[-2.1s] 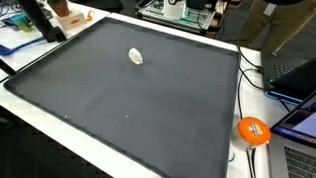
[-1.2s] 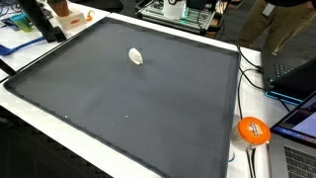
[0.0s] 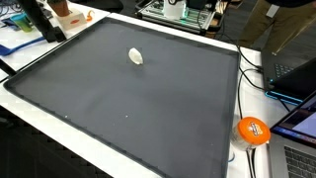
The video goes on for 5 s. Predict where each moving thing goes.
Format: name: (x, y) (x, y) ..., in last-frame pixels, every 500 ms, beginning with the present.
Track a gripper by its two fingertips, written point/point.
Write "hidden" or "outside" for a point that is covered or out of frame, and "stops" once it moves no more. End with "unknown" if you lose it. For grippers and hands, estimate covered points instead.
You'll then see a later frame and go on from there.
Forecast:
gripper: outside outside/(129, 2) outside/(127, 4) (104, 7)/(124, 18) (102, 13)/(122, 25) (103, 19)/(123, 30) (98, 26)/(118, 38) (94, 33)/(114, 46) (98, 34)/(118, 47) (103, 33)/(123, 45) (104, 35)/(124, 47)

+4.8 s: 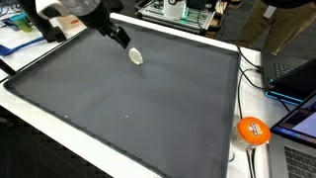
gripper: (105, 34)/(124, 46) (104, 37)/(123, 48) (105, 43)/(124, 53) (110, 51)/(128, 60) (114, 54)/(131, 63) (116, 53)/(133, 62) (118, 55)/(135, 63) (120, 54)/(137, 62) (121, 50)/(138, 59) (116, 41)/(133, 52) (111, 46)/(128, 58)

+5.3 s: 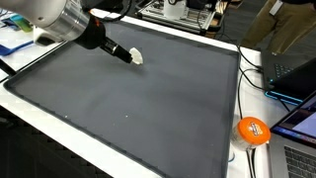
gripper: (111, 49)/(129, 60) (115, 46)/(135, 53) (114, 46)/(134, 54) (108, 46)/(124, 56) (117, 30)/(133, 39) (122, 24)/(138, 33) (119, 35)/(133, 44) (120, 36)/(132, 45) (124, 37)/(134, 46) (121, 39)/(128, 49) (118, 36)/(126, 47)

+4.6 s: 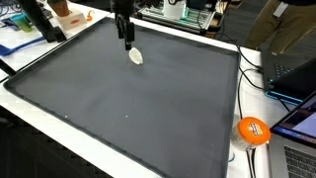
gripper: (121, 39)/(129, 50) (118, 35)/(126, 46) (118, 35)/(126, 47) (122, 37)/(134, 48) (129, 39)/(141, 50) (129, 39)/(141, 48) (125, 37)/(138, 48) (130, 41)/(142, 52) (133, 44)/(144, 53) stops

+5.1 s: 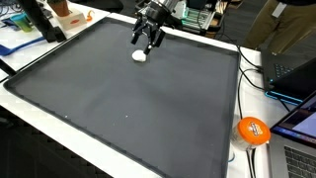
gripper: (134, 45)/(146, 54) (138, 44)/(152, 54) (143, 43)/(159, 51) (137, 36)/(153, 42) (144, 46)/(158, 52) (148, 43)/(163, 50) (145, 33)/(163, 40) (141, 21)/(160, 29) (144, 18)/(163, 22) (143, 19)/(161, 24) (141, 34)/(156, 41)

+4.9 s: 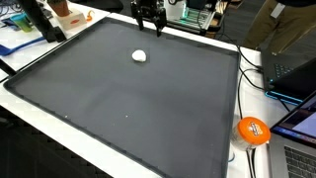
white dough lump: (139, 56) (139, 56) (139, 56) (139, 57) (140, 57) (143, 56) (141, 62) (139, 68) (136, 67) (134, 64) (139, 67)
gripper: (142, 30)/(158, 36) (137, 43)/(148, 51) (134, 52)/(143, 60) (135, 56)/(140, 61) (139, 59)/(140, 59) (142, 57)/(143, 57) (140, 62)/(141, 62) (138, 70)/(139, 70) (135, 69)/(143, 73) (133, 65)/(149, 74) (137, 69)/(154, 76)

